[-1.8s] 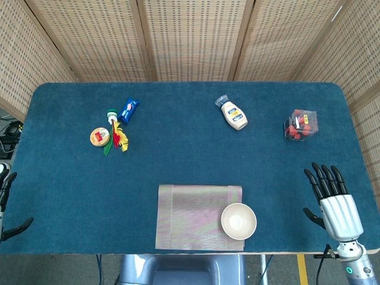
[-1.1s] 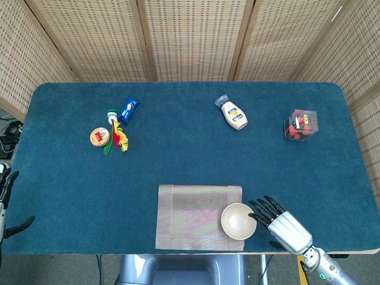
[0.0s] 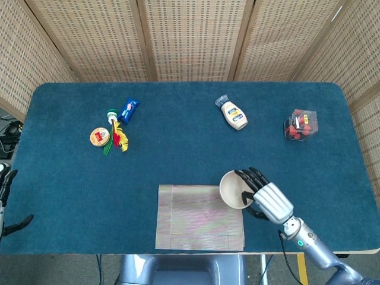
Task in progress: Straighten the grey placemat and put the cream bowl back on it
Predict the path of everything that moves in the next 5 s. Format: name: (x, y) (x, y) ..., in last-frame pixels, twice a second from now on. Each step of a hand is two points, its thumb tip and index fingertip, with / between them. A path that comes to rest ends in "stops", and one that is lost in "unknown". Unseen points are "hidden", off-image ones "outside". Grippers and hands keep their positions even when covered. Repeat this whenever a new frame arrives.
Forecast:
cream bowl: (238, 189) (267, 150) (281, 150) (292, 157) stops
grey placemat: (199, 217) (199, 217) (199, 217) (199, 217) (199, 217) (199, 217) (199, 217) (200, 217) (201, 217) (206, 214) (207, 214)
left robot hand: (33, 216)/(17, 170) (34, 216)/(18, 170) (33, 216)/(17, 170) (33, 216)/(18, 170) (45, 217)/(32, 172) (101, 239)/(118, 210) (136, 237)/(146, 223) (165, 236)/(170, 234) (170, 238)/(179, 234) (172, 244)/(184, 238) (171, 249)/(186, 242)
right robot hand: (246, 208)/(245, 203) (270, 168)/(270, 163) (283, 167)/(283, 162) (294, 179)/(298, 164) (303, 189)/(304, 148) (308, 207)/(314, 166) (309, 207)/(316, 167) (311, 207)/(317, 167) (310, 206)/(317, 167) (310, 207)/(316, 168) (309, 207)/(315, 169)

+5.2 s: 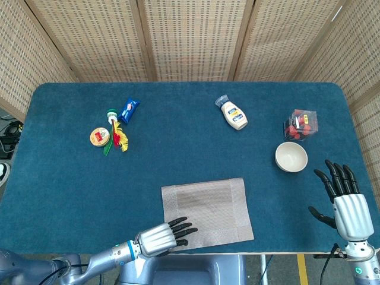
grey placemat: (207, 214) (208, 213) (208, 210) (209, 208) (206, 199) (198, 180) (175, 169) stops
left robot hand: (172, 250)/(187, 243) (177, 248)/(189, 241) (179, 240)/(183, 235) (180, 225)/(184, 219) (171, 190)/(174, 184) (145, 154)/(147, 146) (110, 142)/(109, 128) (81, 155)/(69, 111) (41, 191)/(24, 146) (39, 201)/(22, 156) (39, 205)/(22, 160)
right robot hand: (309, 207)/(314, 170) (308, 208)/(313, 170) (308, 208)/(313, 170) (307, 208)/(313, 171) (307, 209)/(312, 172) (306, 209)/(311, 173) (304, 209)/(306, 174) (293, 207)/(286, 175) (271, 202)/(257, 175) (254, 197)/(240, 174) (240, 193)/(227, 178)

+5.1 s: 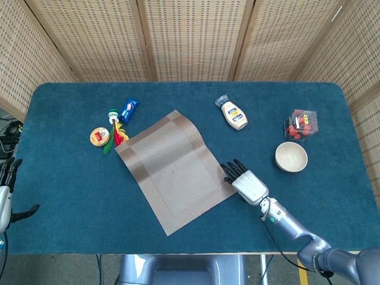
grey placemat: (176, 171) (176, 171) (173, 170) (171, 169) (170, 171) (188, 188) (204, 191) (212, 187) stops
left robot hand: (39, 205)/(22, 160) (39, 204)/(21, 159) (40, 204)/(23, 158) (41, 204)/(24, 158) (42, 204)/(25, 158) (43, 206)/(28, 160) (44, 206)/(29, 160) (45, 206)/(30, 160) (48, 205)/(36, 159) (71, 200)/(69, 159) (105, 194)/(117, 162)
right robot hand: (238, 192)/(224, 179) (232, 191)/(218, 176) (227, 189)/(213, 172) (225, 187)/(217, 179) (223, 193)/(217, 187) (244, 212)/(238, 207) (262, 204)/(256, 198) (267, 179)/(252, 166) (273, 164)/(252, 142) (287, 179)/(278, 147) (301, 205)/(305, 163)

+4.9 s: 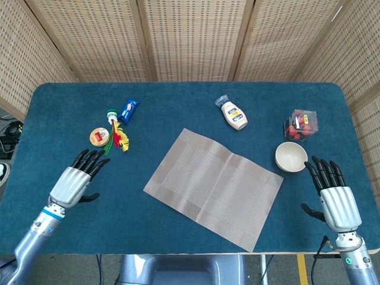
grey placemat: (214, 187) (214, 187) (214, 187) (216, 187) (217, 187) (216, 187) (211, 191) (202, 201) (196, 206) stops
left robot hand: (99, 194)/(109, 160) (131, 194)/(148, 169) (146, 191)/(164, 170) (151, 187)/(166, 169) (152, 184)/(165, 170) (154, 184)/(161, 176) (149, 194)/(154, 187) (142, 221)/(147, 214) (136, 235)/(143, 228) (130, 238)/(153, 213) (111, 221)/(128, 183)
right robot hand: (302, 205)/(305, 163) (301, 207)/(306, 166) (300, 207)/(305, 166) (300, 207)/(305, 165) (300, 207)/(305, 166) (300, 207)/(304, 166) (299, 209)/(303, 168) (298, 210)/(302, 170) stops

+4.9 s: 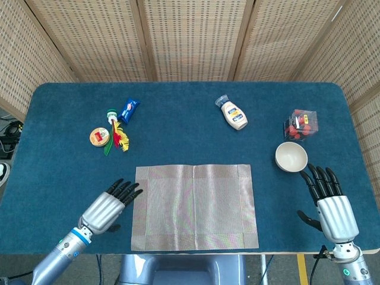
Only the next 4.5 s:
cream bowl: (291, 157) (291, 157) (291, 157) (291, 157) (290, 158) (270, 172) (221, 197) (191, 204) (192, 201) (194, 199)
left robot hand: (120, 226)/(142, 191) (75, 198)/(71, 154) (62, 193)/(53, 149) (58, 192)/(48, 147) (58, 192)/(48, 146) (61, 193)/(50, 148) (61, 194)/(52, 148) (59, 191)/(49, 146) stops
right robot hand: (297, 211)/(300, 172) (300, 202)/(301, 162) (297, 191)/(296, 162) (297, 180)/(296, 168) (295, 178)/(294, 172) (275, 192)/(275, 186) (230, 206)/(223, 197) (200, 211)/(193, 203) (199, 208)/(183, 194) (199, 206)/(177, 189)

